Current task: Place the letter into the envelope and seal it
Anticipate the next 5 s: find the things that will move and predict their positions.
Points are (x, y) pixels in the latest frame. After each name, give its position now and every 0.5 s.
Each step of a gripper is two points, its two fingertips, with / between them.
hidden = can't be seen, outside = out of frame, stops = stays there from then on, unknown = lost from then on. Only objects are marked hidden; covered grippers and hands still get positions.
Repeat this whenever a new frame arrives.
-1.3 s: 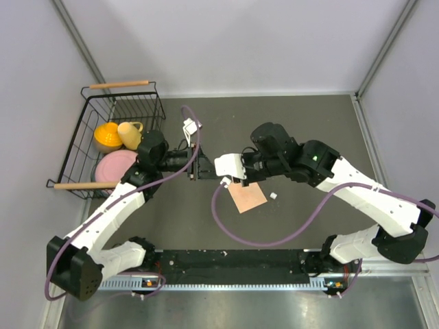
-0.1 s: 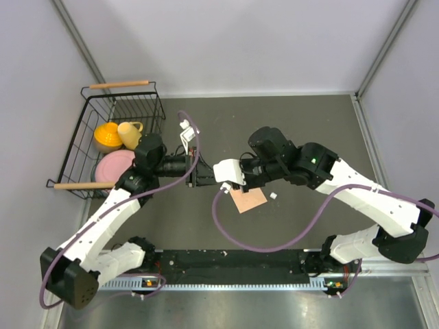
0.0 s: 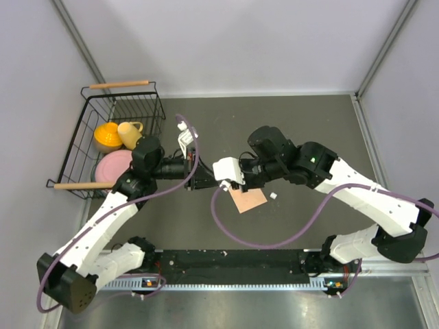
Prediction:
green and white glue stick: hidden hidden hidden (228, 183) (222, 191) (221, 196) (221, 196) (224, 182) (228, 162) (229, 173) (229, 184)
robot's left gripper: (223, 182)/(223, 183) (215, 198)/(214, 201) (204, 175)/(204, 190) (200, 178)/(202, 201) (212, 186)/(210, 198) (215, 190)/(214, 195) (217, 194)/(216, 197) (221, 170)/(221, 176) (225, 164)/(226, 163) (199, 145)/(204, 152) (212, 179)/(208, 196)
robot's right gripper: (234, 183)/(234, 180) (226, 205)/(225, 203) (231, 195)/(230, 193) (234, 189)/(233, 186) (227, 198)/(226, 196) (227, 202)/(226, 201) (227, 202)/(226, 200) (231, 175)/(231, 172) (234, 158)/(233, 156) (245, 145)/(245, 141) (233, 187)/(233, 185)

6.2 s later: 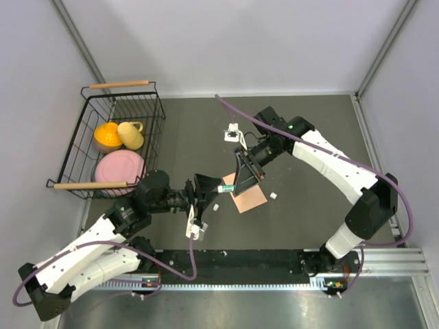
green and white glue stick: (228, 188) (226, 188) (222, 187) (199, 178) (174, 168) (170, 166) (169, 165) (169, 165) (169, 166) (174, 173) (195, 186)
small white cap: (215, 207) (215, 207) (215, 207) (215, 207) (215, 207) hidden hidden hidden (222, 203) (225, 194) (225, 193)
robot's left gripper: (221, 182)/(218, 194) (224, 186)/(223, 190) (220, 184)/(220, 190) (189, 178)/(191, 183) (166, 171)/(169, 174) (162, 170)/(164, 172) (163, 170)/(165, 171) (163, 170)/(165, 171) (163, 170)/(165, 172) (167, 180)/(169, 185) (195, 194)/(194, 200)
robot's right gripper: (233, 194)/(233, 193) (232, 195)/(231, 194) (229, 190)/(228, 189) (237, 176)/(238, 161) (229, 200)/(224, 188) (222, 211)/(215, 204) (222, 210)/(215, 203) (220, 211)/(215, 205) (219, 208)/(218, 207) (230, 192)/(230, 190) (228, 194)/(228, 193)

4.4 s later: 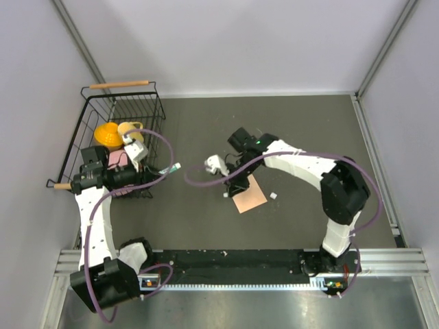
green and white glue stick: (169, 169) (190, 183) (207, 191) (208, 192) (209, 195) (208, 195) (203, 194) (197, 195) stops
small white cap: (226, 195) (225, 193) (224, 193) (224, 194) (224, 196) (225, 196) (231, 195) (238, 195) hidden hidden hidden
robot's left gripper: (163, 173)/(165, 176) (190, 196)/(190, 202) (201, 188)/(200, 193) (202, 189)/(202, 194) (202, 193)/(202, 198) (203, 193)/(202, 199) (188, 186)/(189, 191) (189, 193)/(189, 198) stops
robot's right gripper: (228, 196)/(228, 194) (228, 193)/(228, 192) (227, 194)/(227, 193) (226, 196)/(226, 195) (226, 196)/(226, 195) (227, 196)/(227, 195) (234, 198)/(236, 191) (242, 197)/(242, 189) (240, 197)/(238, 188) (240, 202)/(237, 195) (238, 198)/(237, 197)

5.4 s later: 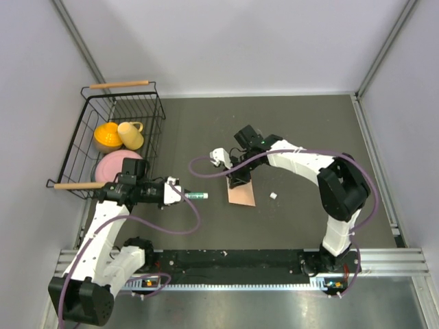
green and white glue stick: (196, 196) (196, 196) (195, 196) (195, 196) (195, 195) (196, 194) (198, 191) (198, 190) (198, 189) (199, 189) (204, 189)
robot's left gripper: (190, 194)/(190, 199) (187, 196)/(187, 201) (188, 195)/(188, 200) (188, 195)/(188, 200) (188, 194)/(188, 199) (191, 192)/(191, 197) (192, 189)/(192, 194) (192, 189)/(192, 194) (192, 189)/(192, 194) (192, 189)/(192, 193) (198, 189)/(198, 194)
robot's right gripper: (230, 186)/(230, 185) (227, 168)/(228, 167) (260, 180)/(261, 178) (263, 182)/(265, 172) (268, 189)/(270, 170) (265, 174)/(266, 164) (269, 179)/(274, 173) (266, 179)/(272, 175) (267, 176)/(271, 174) (265, 177)/(266, 176) (239, 181)/(239, 180)

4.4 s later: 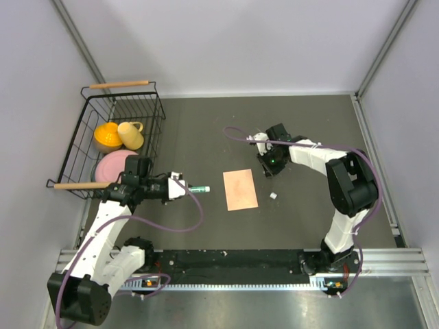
green and white glue stick: (198, 189) (203, 189) (208, 189) (210, 192) (213, 196) (213, 197) (214, 198) (216, 200) (217, 202) (217, 204) (217, 206)
small white cap: hidden hidden (232, 193) (230, 195) (228, 197) (229, 199) (229, 201) (229, 203) (230, 205) (230, 210) (231, 212)
robot's left gripper: (192, 189)/(192, 193) (197, 189)/(197, 194) (202, 188)/(202, 193) (206, 188)/(205, 194) (207, 194)/(206, 199) (207, 194)/(206, 199) (209, 195)/(208, 200) (210, 196)/(209, 202) (211, 198)/(210, 203) (212, 201)/(210, 206) (212, 202)/(210, 207)
robot's right gripper: (267, 175)/(268, 174) (243, 178)/(244, 176) (234, 196)/(234, 194) (232, 199)/(232, 197) (232, 199)/(231, 197) (232, 202)/(231, 200) (232, 204)/(231, 202) (233, 205)/(232, 203) (233, 208)/(233, 206) (234, 212)/(234, 211) (233, 210)/(233, 210)

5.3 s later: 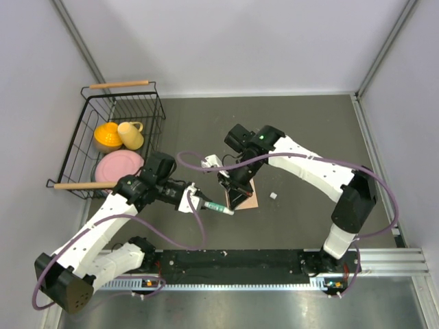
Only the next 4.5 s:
green and white glue stick: (217, 207) (215, 202) (212, 183) (213, 177) (212, 176) (198, 193) (195, 195) (174, 184) (163, 169) (160, 163)
small white cap: (230, 212) (230, 204) (228, 182) (220, 196) (213, 215) (211, 215) (211, 215) hidden hidden hidden
robot's left gripper: (211, 203)/(210, 208) (209, 200)/(209, 205) (206, 179)/(207, 184) (208, 180)/(209, 186) (205, 175)/(206, 180) (191, 193)/(191, 197) (187, 194)/(187, 198) (166, 185)/(168, 189) (156, 172)/(160, 175) (155, 166)/(158, 169)
robot's right gripper: (230, 209)/(230, 209) (231, 180)/(231, 174) (238, 177)/(242, 174) (231, 183)/(232, 182) (229, 185)/(231, 184) (238, 180)/(247, 176) (227, 199)/(233, 195) (211, 219)/(217, 214) (212, 218)/(219, 213) (207, 219)/(213, 215)

